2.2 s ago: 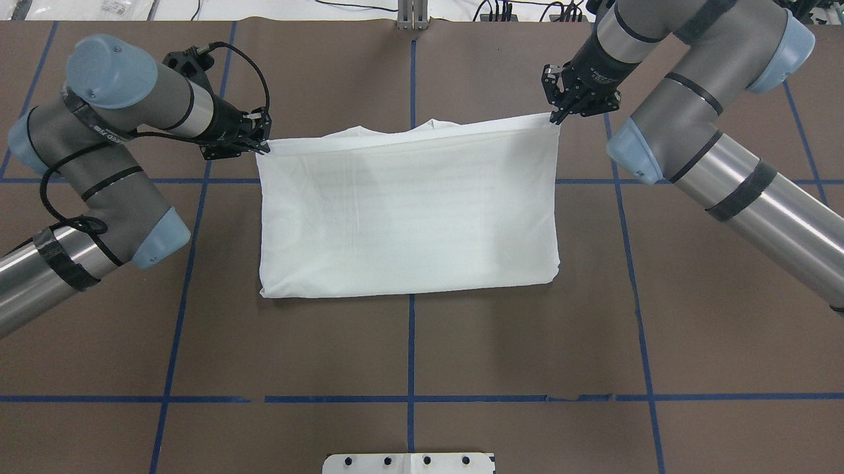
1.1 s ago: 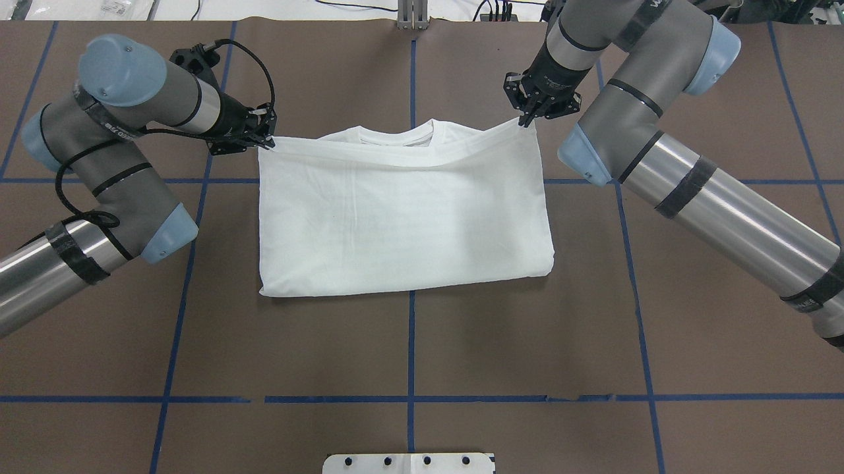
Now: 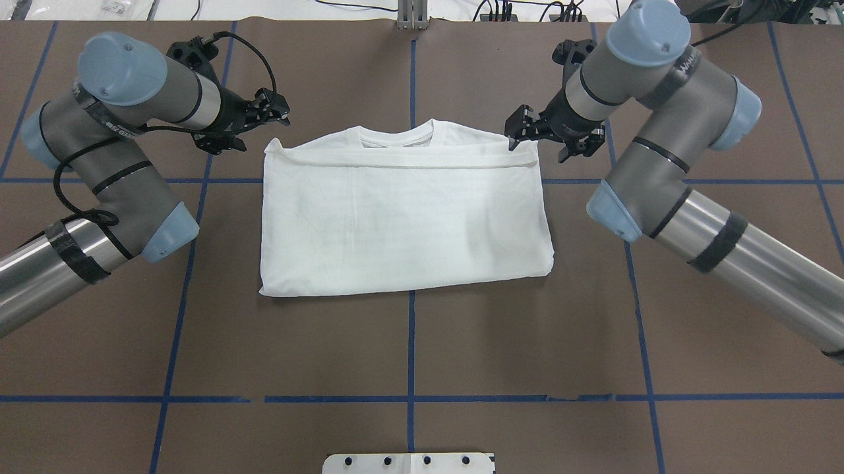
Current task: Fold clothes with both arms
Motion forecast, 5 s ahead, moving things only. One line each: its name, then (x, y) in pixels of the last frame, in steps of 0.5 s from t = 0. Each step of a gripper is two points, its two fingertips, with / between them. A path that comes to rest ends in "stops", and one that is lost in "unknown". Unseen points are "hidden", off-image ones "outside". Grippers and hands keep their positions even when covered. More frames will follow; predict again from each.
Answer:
white T-shirt: (405, 211) (405, 211) (405, 211) (405, 211) (410, 213) (444, 230) (495, 280) (528, 355) (533, 375) stops
robot's left gripper: (246, 145)/(286, 123) (249, 142)/(290, 118) (252, 139)/(293, 116) (253, 139)/(293, 115) (253, 139)/(294, 115) (254, 137)/(295, 113) (256, 133)/(297, 108) (259, 129)/(300, 104) (265, 133)/(306, 109) (315, 226)/(358, 204) (342, 338)/(387, 312)
robot's right gripper: (512, 148)/(557, 159) (525, 227)/(571, 237) (522, 255)/(568, 263) (522, 268)/(558, 273) (544, 271)/(546, 271) (584, 292)/(586, 292) (621, 382)/(622, 382) outside outside (565, 430)/(619, 428) (553, 347)/(605, 353)

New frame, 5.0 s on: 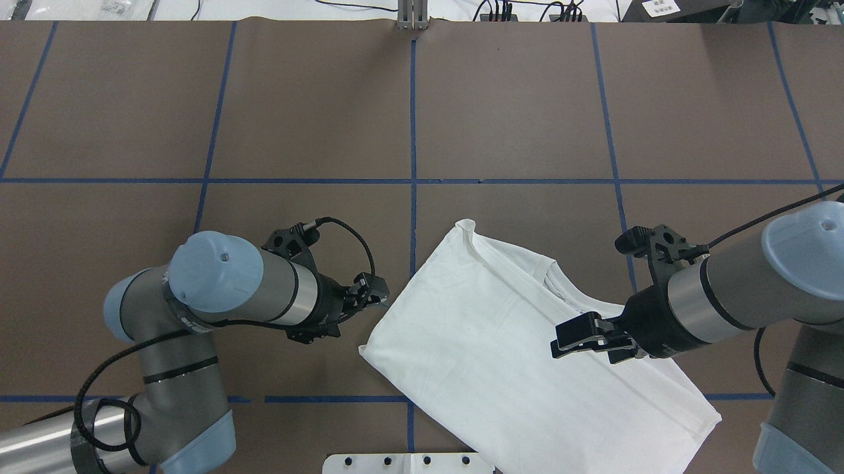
white T-shirt: (533, 375) (533, 375) (533, 375) (533, 375) (527, 367) (513, 344) (467, 277) (443, 247) (439, 231) stops
robot's left gripper: (340, 329)/(384, 304) (351, 374)/(394, 348) (356, 368)/(394, 345) (362, 360)/(391, 343) (380, 351)/(382, 350) (364, 292)/(366, 291) (336, 193)/(338, 192) (348, 132)/(350, 131) (364, 108)/(366, 107) (353, 100)/(368, 94) (302, 99)/(341, 82)
robot's right gripper: (554, 352)/(607, 357) (547, 332)/(599, 338) (547, 330)/(599, 337) (547, 329)/(599, 336) (549, 328)/(601, 334) (552, 318)/(604, 325) (555, 303)/(607, 312) (552, 291)/(603, 301) (553, 288)/(604, 298) (554, 267)/(604, 279) (514, 222)/(565, 230)

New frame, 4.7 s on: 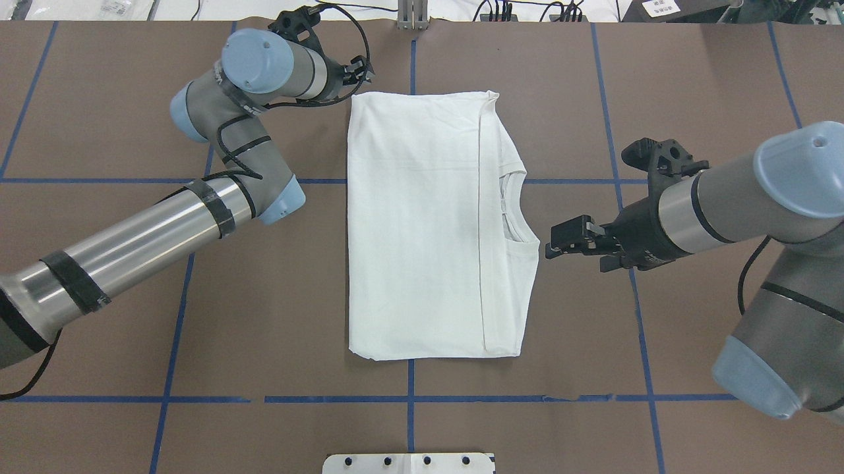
robot's left gripper: (337, 94)/(364, 82) (286, 106)/(325, 90) (243, 135)/(286, 119) (228, 141)/(276, 126) (228, 142)/(277, 127) (230, 142)/(279, 128) (231, 142)/(279, 127) stops
robot's right gripper: (547, 252)/(597, 264) (500, 206)/(552, 211) (481, 154)/(530, 157) (479, 115)/(524, 115) (478, 106)/(521, 102) (479, 108)/(521, 103) (480, 109)/(522, 103) (485, 111)/(527, 103) (497, 106)/(539, 96) (512, 102)/(554, 90) (500, 94)/(542, 82)

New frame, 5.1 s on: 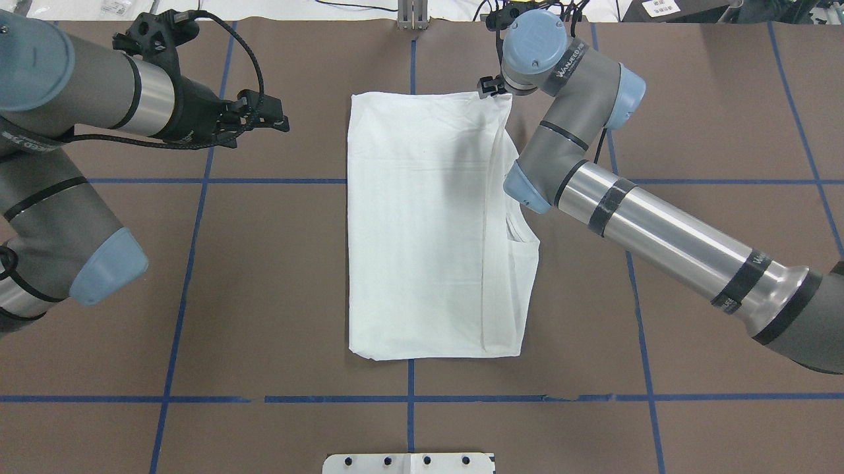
robot's right gripper: (495, 94)/(538, 82) (475, 115)/(518, 104) (477, 137)/(520, 125) (486, 150)/(528, 138) (494, 154)/(537, 142) (494, 155)/(538, 142) (499, 161)/(542, 148) (523, 167)/(565, 152) (529, 166)/(572, 150) (523, 171)/(566, 156) (516, 201)/(561, 185)

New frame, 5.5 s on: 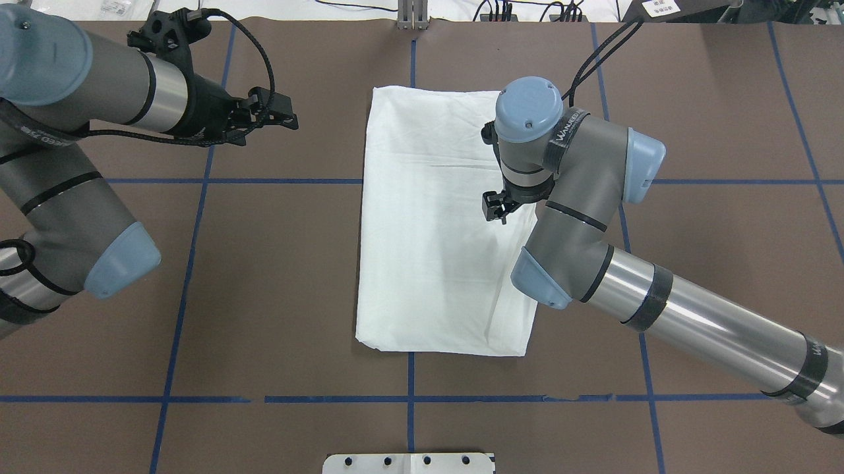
robot's left gripper: (246, 138)/(294, 124) (247, 138)/(295, 124) (247, 138)/(295, 124) (247, 139)/(295, 124) (247, 138)/(295, 124) (246, 139)/(294, 125) (245, 140)/(293, 126) (246, 140)/(293, 126) (248, 139)/(294, 125) (249, 139)/(295, 125) (282, 195)/(328, 178)
robot's right gripper: (505, 220)/(551, 204) (506, 230)/(551, 214) (521, 239)/(566, 223) (547, 256)/(594, 240) (545, 265)/(593, 247) (518, 247)/(565, 233) (514, 261)/(561, 248) (515, 279)/(562, 267) (529, 299)/(577, 287) (538, 310)/(588, 297) (514, 299)/(566, 289)

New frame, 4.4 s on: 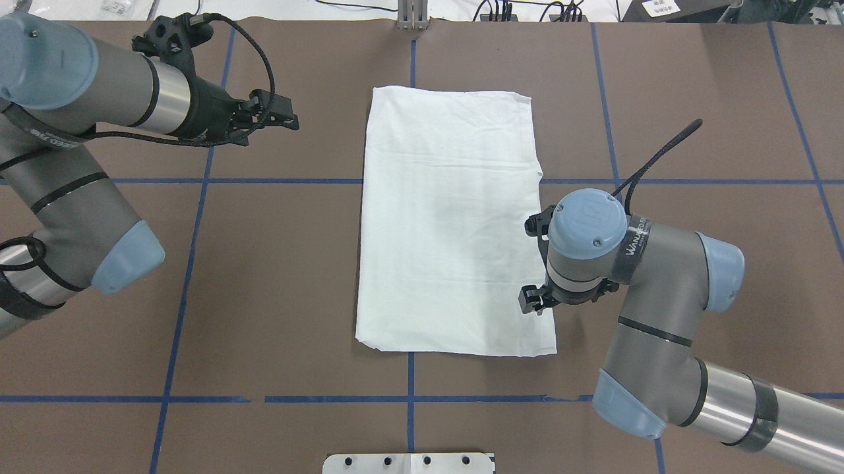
robot's left gripper: (249, 139)/(295, 125) (268, 173)/(314, 157) (325, 271)/(371, 253) (346, 312)/(392, 296) (348, 326)/(392, 312) (353, 326)/(388, 315) (359, 326)/(387, 317) (362, 334)/(389, 326) (370, 335)/(386, 331) (378, 331)/(381, 330) (379, 324)/(381, 324)
robot's right gripper: (540, 309)/(589, 297) (521, 304)/(573, 292) (495, 277)/(549, 271) (493, 262)/(547, 259) (493, 262)/(547, 260) (492, 262)/(546, 260) (493, 261)/(547, 260) (493, 260)/(547, 259) (494, 259)/(548, 258) (492, 262)/(546, 263) (472, 303)/(526, 316)

